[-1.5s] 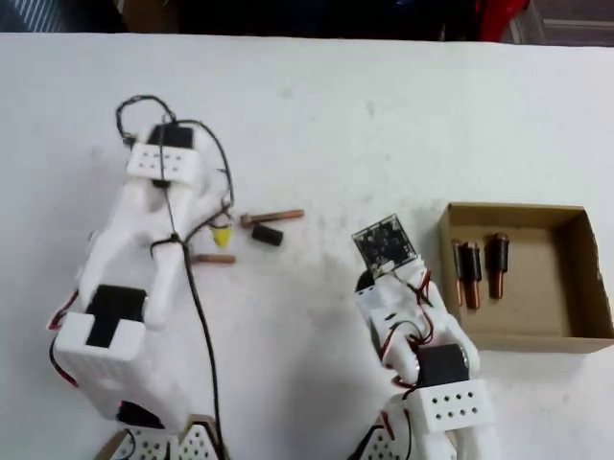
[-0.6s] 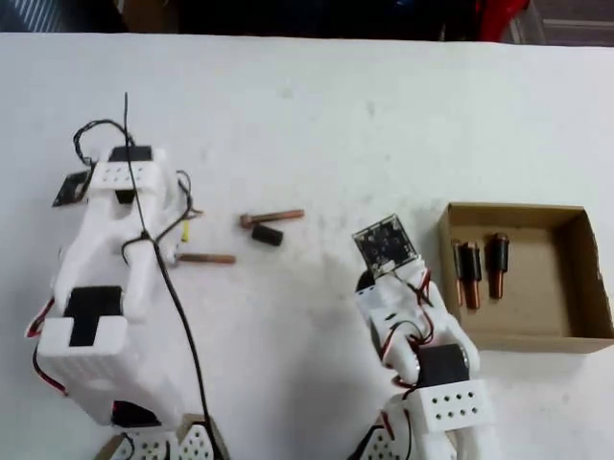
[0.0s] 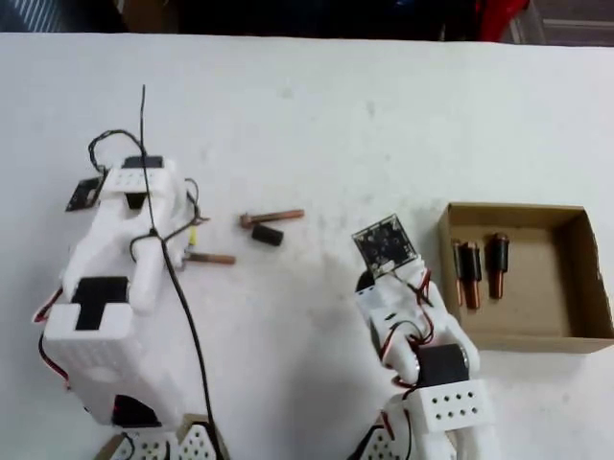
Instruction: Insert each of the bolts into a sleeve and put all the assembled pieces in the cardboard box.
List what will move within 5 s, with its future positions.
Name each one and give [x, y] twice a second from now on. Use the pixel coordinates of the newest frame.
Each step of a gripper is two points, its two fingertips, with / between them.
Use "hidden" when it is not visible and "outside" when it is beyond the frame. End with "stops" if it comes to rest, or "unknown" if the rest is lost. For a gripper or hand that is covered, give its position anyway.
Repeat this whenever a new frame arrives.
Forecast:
copper bolt: [204, 258] [204, 258] [204, 258] [202, 262] [199, 267] [194, 269] [184, 259] [183, 258] [184, 259] stops
left gripper: [180, 264]/[190, 249] [180, 264]/[190, 250] [180, 264]/[189, 252] [179, 266]/[188, 255] [177, 268]/[186, 258] [175, 266]/[186, 258] [173, 249]/[188, 247] [175, 246]/[191, 247] [178, 248]/[192, 252] [180, 253]/[195, 258] [183, 250]/[198, 254]

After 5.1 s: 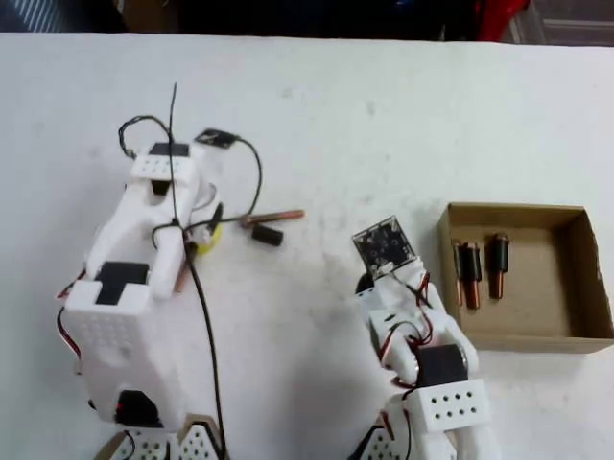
copper bolt: [188, 262] [184, 243] [180, 225] [180, 208] [192, 189] [207, 177] [232, 192] [257, 206] [260, 202] [261, 202] [264, 219]
black sleeve: hidden hidden [287, 251] [279, 247] [274, 238] [271, 232] [272, 235] [272, 239] stops
left gripper: [183, 249]/[199, 253] [178, 229]/[194, 231] [173, 208]/[189, 209] [171, 190]/[188, 191] [182, 175]/[202, 178] [195, 166]/[217, 170] [220, 179]/[243, 184] [245, 193]/[270, 198] [248, 188]/[272, 193] [249, 187]/[274, 194] [252, 206]/[276, 213]
right gripper: [363, 278]/[380, 268] [328, 269]/[345, 258] [293, 260]/[310, 247] [268, 252]/[287, 237] [261, 242]/[284, 226] [256, 234]/[281, 218] [258, 237]/[281, 221] [259, 241]/[281, 223] stops

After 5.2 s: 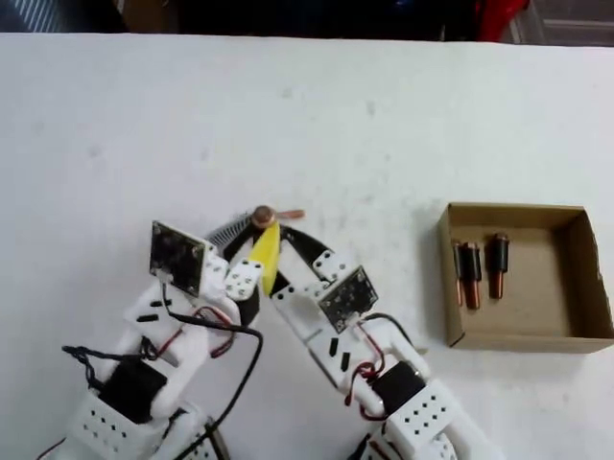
copper bolt: [265, 226] [265, 228] [268, 244] [284, 241] [301, 238] [324, 233] [378, 218] [409, 215] [434, 213] hidden hidden
black sleeve: [272, 243] [271, 243] [271, 248] [286, 243] [301, 237] [324, 230] [378, 215] [408, 207] [432, 201] hidden hidden
left gripper: [253, 214]/[277, 221] [252, 214]/[275, 221] [244, 206]/[282, 218] [203, 207]/[230, 215] [163, 208]/[177, 212] [131, 215]/[136, 216] [132, 244]/[137, 245] [144, 261]/[150, 261] [154, 275]/[161, 275] [156, 280]/[163, 280] [158, 285]/[165, 285]
right gripper: [258, 244]/[281, 226] [257, 244]/[280, 227] [258, 246]/[284, 229] [274, 242]/[298, 227] [290, 238]/[311, 224] [313, 231]/[333, 219] [364, 214]/[389, 201] [398, 209]/[421, 201] [429, 211]/[451, 205] [450, 233]/[471, 230] [472, 256]/[491, 256]

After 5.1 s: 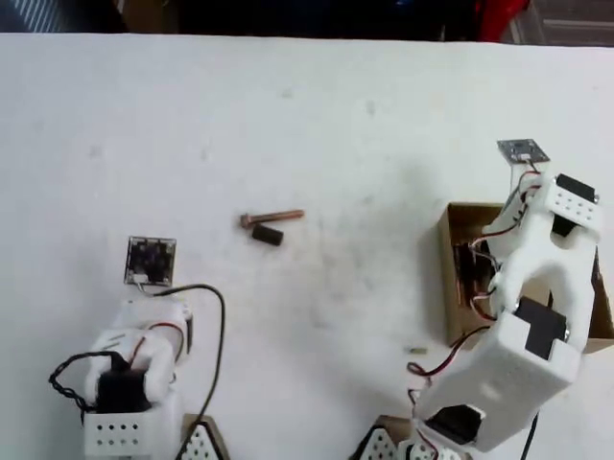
left gripper: [158, 286]/[165, 286] [158, 286]/[165, 286] [154, 286]/[161, 286] [150, 286]/[157, 286] [145, 286]/[152, 286] [138, 286]/[144, 286] [132, 287]/[139, 287] stops
right gripper: [476, 261]/[495, 261] [474, 261]/[499, 260] [412, 246]/[436, 241] [351, 232]/[373, 221] [290, 224]/[311, 208] [256, 237]/[277, 218] [255, 242]/[276, 221] [256, 243]/[274, 223] [259, 243]/[273, 224] [262, 243]/[273, 226] [274, 240]/[286, 223]

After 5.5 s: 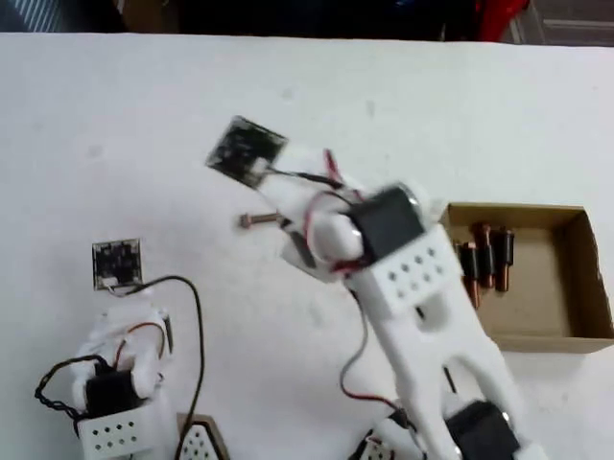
black sleeve: [296, 229] hidden hidden hidden hidden [402, 237] [403, 241] stops
left gripper: [132, 287]/[139, 287] [134, 287]/[141, 287] [134, 287]/[141, 287] [139, 280]/[146, 280] [146, 272]/[153, 272] [152, 264]/[159, 264] [190, 241]/[197, 241] [230, 216]/[237, 216] [244, 209]/[261, 203] [248, 209]/[283, 195] [251, 210]/[291, 190]
right gripper: [289, 237]/[302, 219] [333, 263]/[350, 249] [347, 254]/[365, 243] [359, 248]/[380, 238] [372, 245]/[396, 237] [386, 242]/[411, 235] [389, 246]/[416, 239] [390, 251]/[417, 244] stops

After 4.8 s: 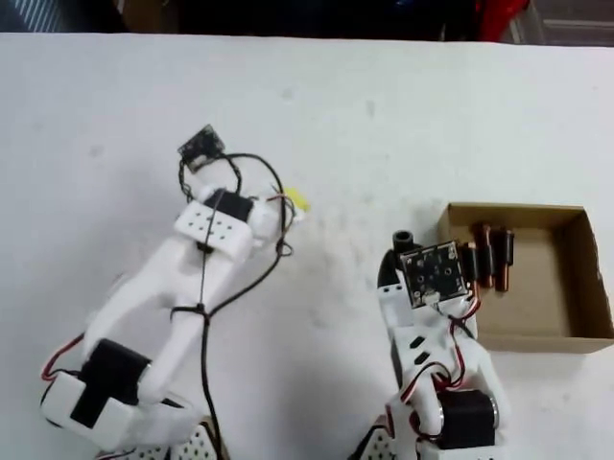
left gripper: [250, 210]/[289, 190] [252, 211]/[294, 190] [251, 216]/[302, 185] [248, 220]/[283, 192] [245, 219]/[257, 205] [246, 218]/[256, 203] [248, 217]/[263, 196] [248, 214]/[264, 194] [248, 213]/[284, 178] [247, 212]/[298, 164] [244, 211]/[294, 156]

